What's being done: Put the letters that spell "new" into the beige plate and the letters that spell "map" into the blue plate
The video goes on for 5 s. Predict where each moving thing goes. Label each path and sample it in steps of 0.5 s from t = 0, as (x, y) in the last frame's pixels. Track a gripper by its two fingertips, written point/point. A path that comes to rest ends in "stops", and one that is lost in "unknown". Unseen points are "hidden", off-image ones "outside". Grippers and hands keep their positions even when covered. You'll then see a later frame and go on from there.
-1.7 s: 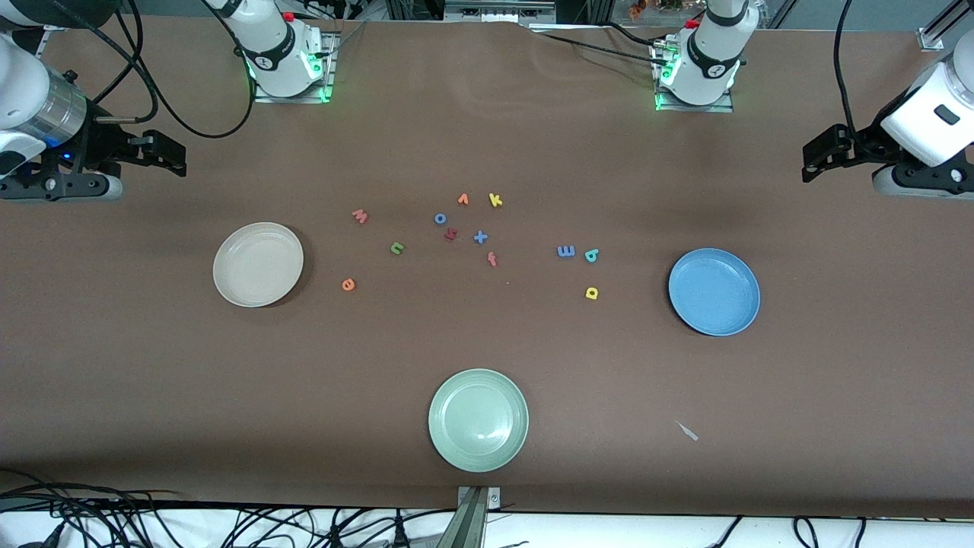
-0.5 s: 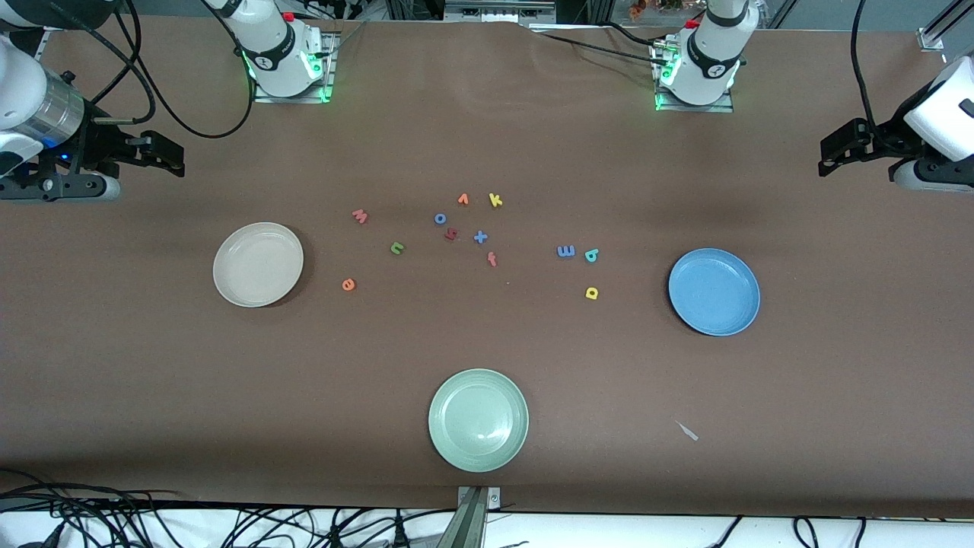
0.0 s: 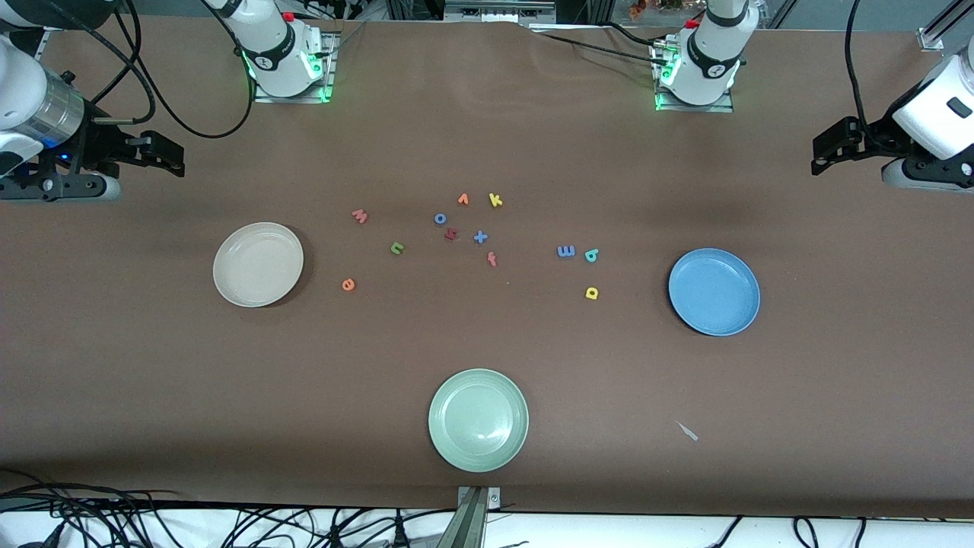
robot's right gripper: (122, 173)/(181, 172) (122, 173)/(181, 172) (122, 173)/(181, 172) (122, 173)/(181, 172) (122, 173)/(181, 172) (122, 173)/(181, 172) (122, 173)/(181, 172) (122, 173)/(181, 172) (123, 174)/(181, 172) (147, 182)/(204, 178) (216, 208)/(268, 198)

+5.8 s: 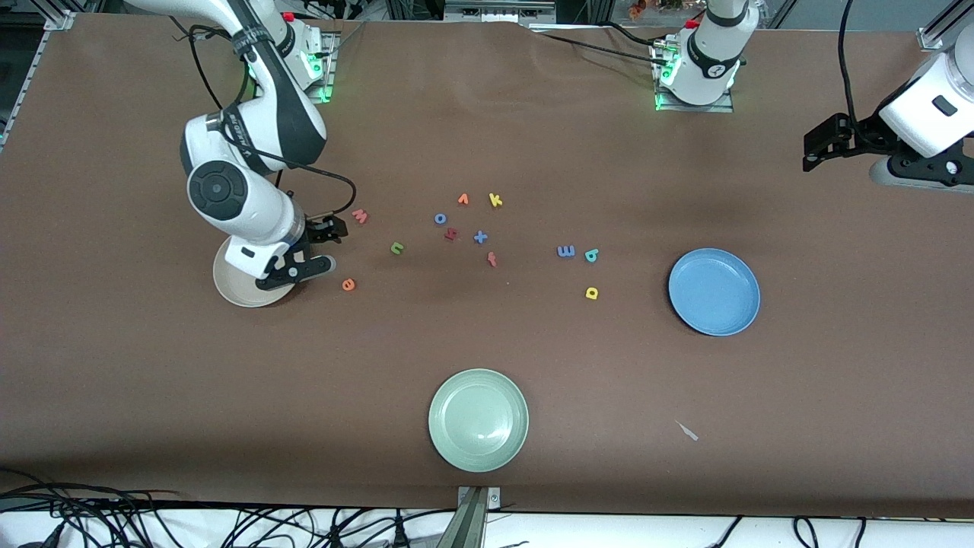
robot's left gripper: (806, 164)/(868, 170) (806, 164)/(868, 170) (806, 164)/(868, 170) (768, 166)/(829, 176) (676, 218)/(724, 233) (597, 254)/(638, 271) (574, 270)/(612, 285) (568, 283)/(605, 296) (573, 284)/(600, 294) (580, 286)/(594, 291) (617, 288)/(629, 291)
robot's right gripper: (293, 252)/(336, 239) (316, 265)/(353, 246) (326, 280)/(356, 253) (330, 289)/(355, 258) (334, 293)/(356, 262) (339, 295)/(355, 268) (342, 294)/(354, 274) (344, 292)/(350, 282) (310, 291)/(317, 280) (264, 278)/(272, 268) (238, 270)/(263, 247)

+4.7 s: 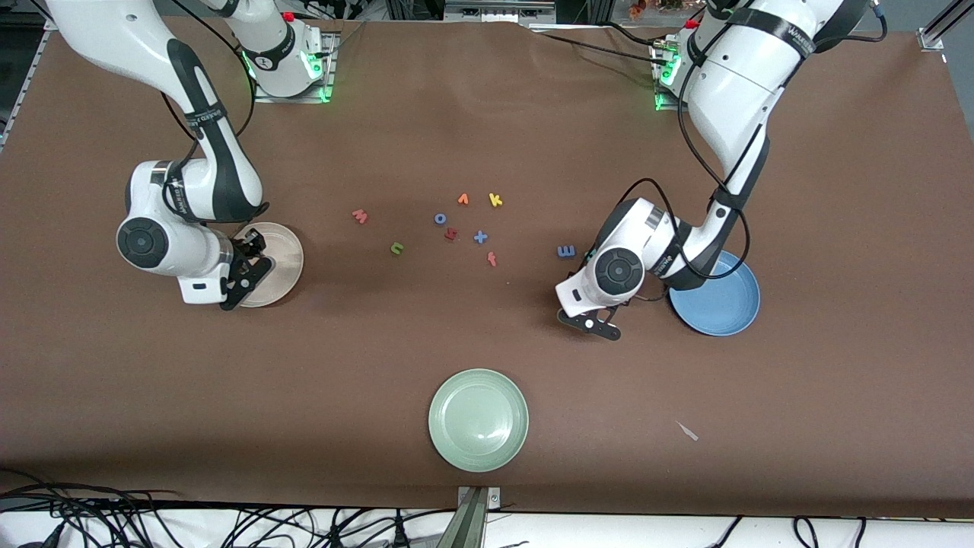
robot's left gripper: (585, 288)/(596, 292) (659, 288)/(671, 291) (672, 281)/(702, 288) (605, 256)/(644, 274) (562, 235)/(590, 263) (557, 235)/(572, 259) (563, 248)/(569, 258) (611, 259)/(617, 269) (695, 273)/(700, 284) (705, 269)/(716, 294) (651, 247)/(677, 280)
robot's right gripper: (249, 268)/(261, 256) (243, 266)/(276, 241) (285, 243)/(319, 220) (319, 227)/(352, 205) (332, 225)/(362, 203) (343, 222)/(371, 200) (354, 219)/(367, 209) (352, 222)/(361, 215) (307, 238)/(317, 231) (275, 253)/(285, 248) (269, 262)/(294, 250)

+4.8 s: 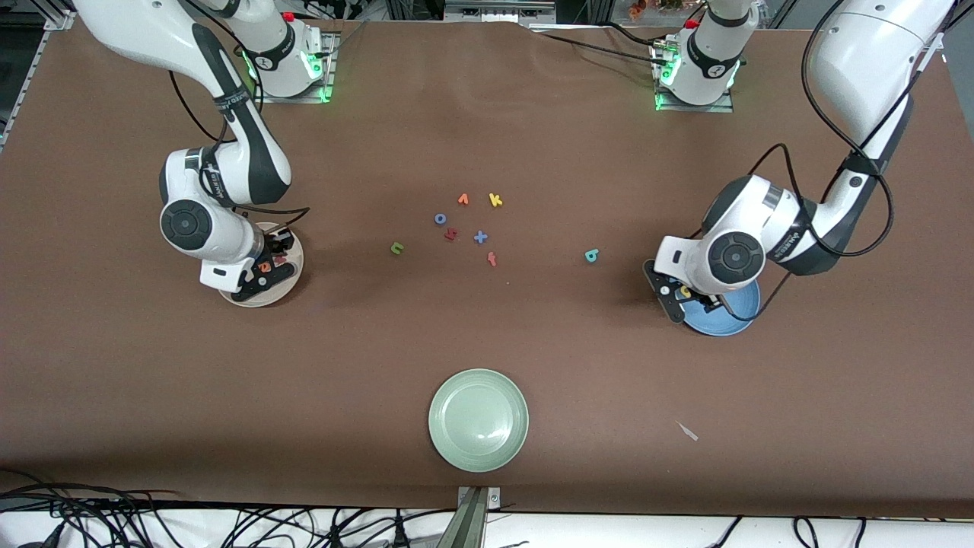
teal letter p: (592, 254) hidden hidden hidden hidden hidden hidden hidden hidden (735, 311) (735, 311)
robot's left gripper: (676, 256)/(696, 291) (607, 233)/(637, 261) (567, 225)/(598, 249) (575, 236)/(605, 260) (576, 241)/(606, 263) (584, 250)/(595, 258) (614, 253)/(623, 261) (707, 273)/(717, 285) (696, 265)/(722, 297) (708, 240)/(745, 274) (735, 213)/(784, 240)
robot's right gripper: (270, 259)/(283, 252) (286, 258)/(325, 243) (343, 247)/(379, 228) (372, 257)/(403, 233) (383, 261)/(411, 236) (392, 258)/(410, 241) (392, 257)/(405, 245) (391, 257)/(403, 246) (393, 255)/(401, 248) (369, 256)/(378, 249) (297, 263)/(307, 258)

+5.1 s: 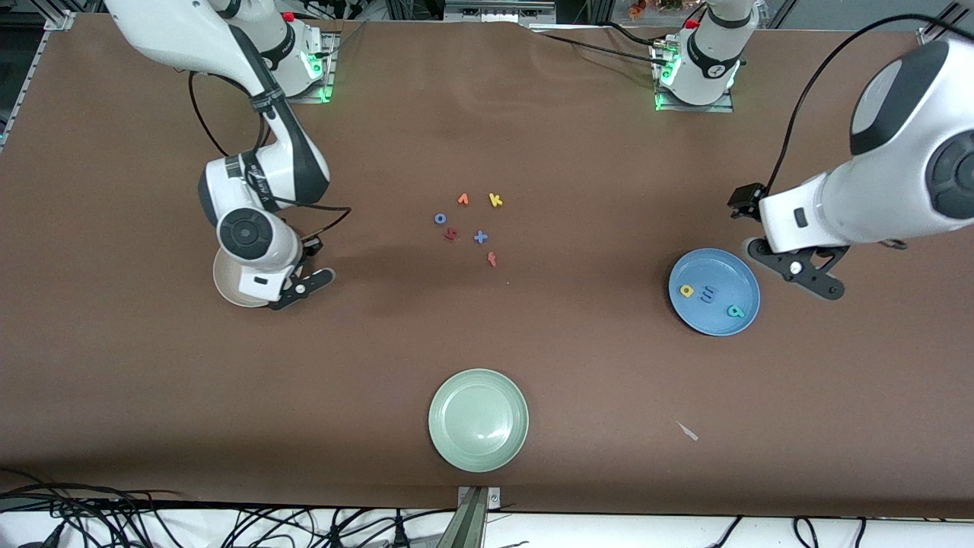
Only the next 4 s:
robot's left gripper: (738, 211)/(788, 238) (791, 212)/(853, 231) (776, 207)/(835, 217) (792, 210)/(852, 217) (790, 193)/(849, 200) (793, 175)/(852, 182) (804, 178)/(864, 183) (813, 182)/(873, 186) (813, 182)/(872, 186)
robot's right gripper: (292, 264)/(302, 259) (252, 267)/(273, 260) (238, 263)/(279, 248) (223, 252)/(268, 237) (205, 236)/(253, 219) (165, 190)/(222, 183) (136, 166)/(194, 163) (127, 166)/(183, 165) (110, 170)/(169, 168)

